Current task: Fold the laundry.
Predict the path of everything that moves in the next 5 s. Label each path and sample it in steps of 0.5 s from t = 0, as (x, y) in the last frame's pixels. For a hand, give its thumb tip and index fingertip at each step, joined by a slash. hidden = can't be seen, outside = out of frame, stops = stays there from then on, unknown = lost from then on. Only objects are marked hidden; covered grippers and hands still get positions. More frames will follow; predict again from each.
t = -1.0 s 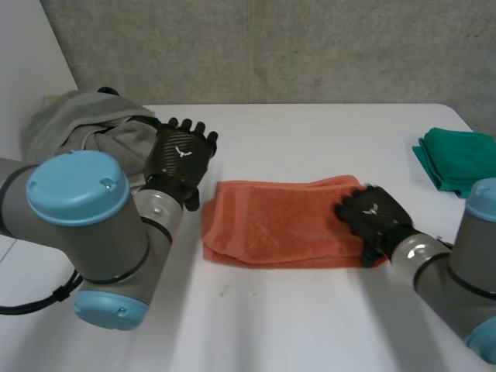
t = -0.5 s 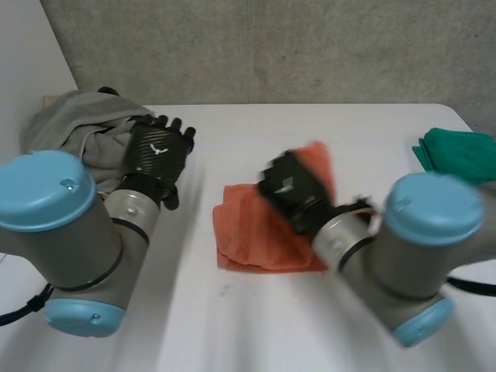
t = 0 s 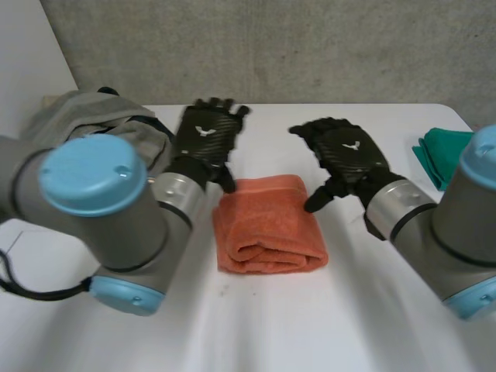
orange towel: (268, 226) (263, 228) (263, 227) (262, 225) (284, 204) (415, 129) (466, 127) (466, 146) stops
gray towel: (96, 143) (96, 143) (96, 143) (96, 143) (96, 143) (96, 143) (96, 143) (102, 140) (113, 136) (124, 132) (159, 152)
left robot hand: (230, 190)/(246, 109) (230, 262)/(243, 198) (236, 209)/(268, 135) (270, 206)/(319, 126) (265, 203)/(316, 127) (262, 194)/(312, 114) (270, 201)/(322, 120) (249, 190)/(293, 117) (202, 159)/(232, 101) (155, 129)/(172, 85) (155, 139)/(168, 99)
right robot hand: (308, 208)/(291, 130) (303, 251)/(286, 191) (315, 243)/(288, 177) (282, 274)/(248, 216) (275, 255)/(251, 213) outside outside outside outside (384, 260)/(346, 194) (370, 258)/(338, 197)

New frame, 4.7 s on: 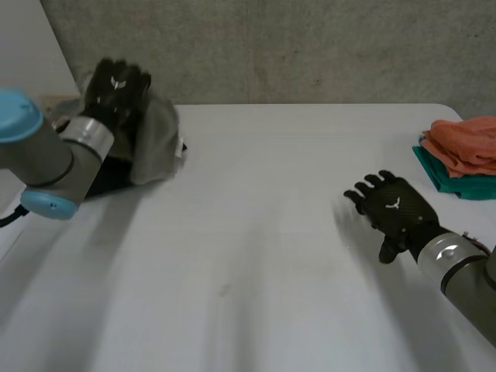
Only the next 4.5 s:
gray towel: (128, 130) (180, 167) (231, 204) (272, 222) (263, 150) (255, 151) (257, 239) (259, 239) (260, 229) (260, 216)
left robot hand: (136, 116)/(147, 79) (167, 155)/(182, 113) (198, 193)/(216, 147) (218, 203)/(236, 153) (187, 125)/(193, 76) (164, 151)/(175, 95) (218, 224)/(245, 158) (245, 215)/(260, 179) (221, 193)/(235, 163) (191, 169)/(208, 135)
right robot hand: (384, 260)/(346, 194) (360, 257)/(332, 200) (336, 255)/(318, 206) (322, 236)/(310, 194) (344, 168)/(324, 126) (348, 186)/(327, 144) (346, 254)/(327, 218) (351, 256)/(331, 221) (371, 241)/(350, 195) (395, 222)/(373, 161)

